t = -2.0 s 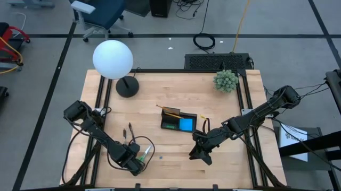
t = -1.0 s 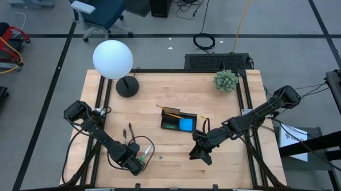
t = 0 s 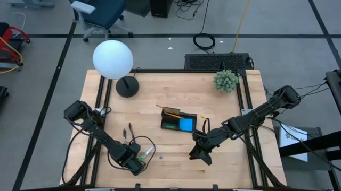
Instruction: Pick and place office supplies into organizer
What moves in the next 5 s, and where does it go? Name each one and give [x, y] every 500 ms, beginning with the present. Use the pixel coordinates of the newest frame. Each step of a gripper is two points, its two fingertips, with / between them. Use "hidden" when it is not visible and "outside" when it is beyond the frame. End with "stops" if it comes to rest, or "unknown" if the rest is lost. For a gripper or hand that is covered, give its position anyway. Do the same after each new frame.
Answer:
green-handled scissors: [143, 156] [143, 156] [144, 155] [144, 155] [145, 155] [147, 156] [153, 158] [161, 150] [167, 139] [170, 132] [174, 124]
robot's left gripper: [132, 161]/[133, 163] [132, 161]/[133, 162] [132, 162]/[133, 162] [132, 162]/[133, 162] [132, 162]/[133, 162] [135, 162]/[135, 162] [144, 165]/[144, 165] [154, 156]/[155, 156] [161, 144]/[161, 145] [164, 139]/[164, 139] [171, 135]/[172, 135]

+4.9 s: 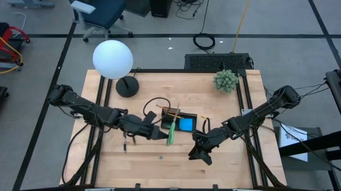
green-handled scissors: [173, 126] [175, 118] [177, 114] [177, 112] [177, 108] [177, 107] [175, 109] [171, 117] [170, 123] [170, 126] [172, 125]
robot's left gripper: [170, 137]/[170, 137] [175, 128]/[175, 127] [176, 124]/[176, 124] [176, 125]/[176, 125] [177, 118]/[177, 118] [175, 115]/[175, 114] [172, 116]/[173, 116] [168, 124]/[168, 124] [165, 130]/[165, 130] [166, 133]/[166, 133] [169, 131]/[169, 131]

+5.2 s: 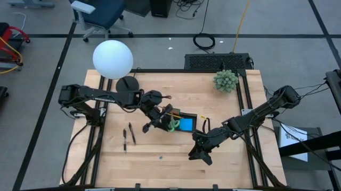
green-handled scissors: [173, 124] [172, 123] [172, 122] [171, 120] [172, 117] [170, 115] [171, 116] stops
robot's left gripper: [169, 130]/[169, 129] [167, 126]/[168, 126] [165, 127]/[165, 127] [165, 125]/[166, 124] [166, 120]/[167, 119] [164, 119]/[165, 118] [165, 117]/[166, 115] [167, 113]/[169, 111] [170, 105]/[172, 103] [170, 102]/[171, 102] [161, 135]/[160, 137]

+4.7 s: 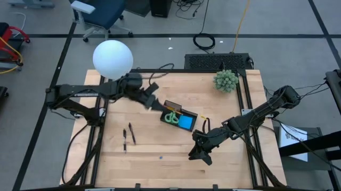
robot's left gripper: [168, 112]/[168, 112] [160, 142]/[160, 145] [168, 135]/[167, 138] [170, 123]/[170, 126] [171, 118]/[172, 121] [173, 122]/[173, 126] [175, 119]/[175, 122] [170, 120]/[171, 123] [159, 128]/[159, 131] [157, 135]/[158, 138] [152, 127]/[152, 130]
robot's right gripper: [189, 159]/[189, 156] [189, 159]/[189, 156] [189, 159]/[189, 156] [189, 159]/[189, 156] [189, 159]/[189, 156] [189, 159]/[189, 156] [189, 159]/[189, 156] [189, 159]/[189, 156] [189, 159]/[189, 156] [187, 156]/[187, 153] [175, 129]/[176, 127]

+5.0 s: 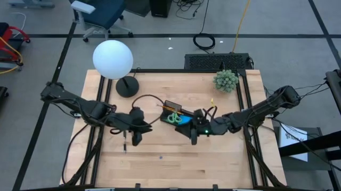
green-handled scissors: [174, 117] [174, 117] [174, 117] [174, 117] [173, 117] [173, 116] [172, 114] [172, 111] stops
robot's left gripper: [152, 127]/[152, 130] [149, 128]/[149, 131] [150, 123]/[150, 126] [151, 116]/[152, 119] stops
robot's right gripper: [175, 129]/[176, 127] [177, 124]/[177, 120] [177, 123]/[178, 114] [180, 120]/[180, 112] [176, 122]/[177, 114] [176, 117]/[176, 115] [175, 110]/[175, 109] stops

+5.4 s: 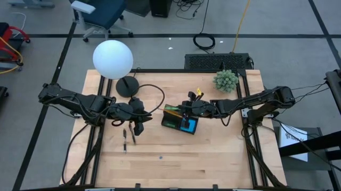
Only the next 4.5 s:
black desk organizer: [180, 120] [178, 122] [178, 123] [178, 124] [178, 124] [178, 125] [177, 126] stops
yellow pencil: [170, 112] [169, 114] [169, 116] [169, 118] [169, 118] [169, 118] [169, 118] stops
robot's left gripper: [152, 115]/[152, 118] [152, 115]/[152, 118] [152, 114]/[153, 116] [161, 116]/[162, 119] [162, 111]/[163, 113] [163, 114]/[165, 116] [164, 114]/[165, 116] [163, 113]/[165, 115] [165, 119]/[166, 121] [166, 118]/[168, 120]

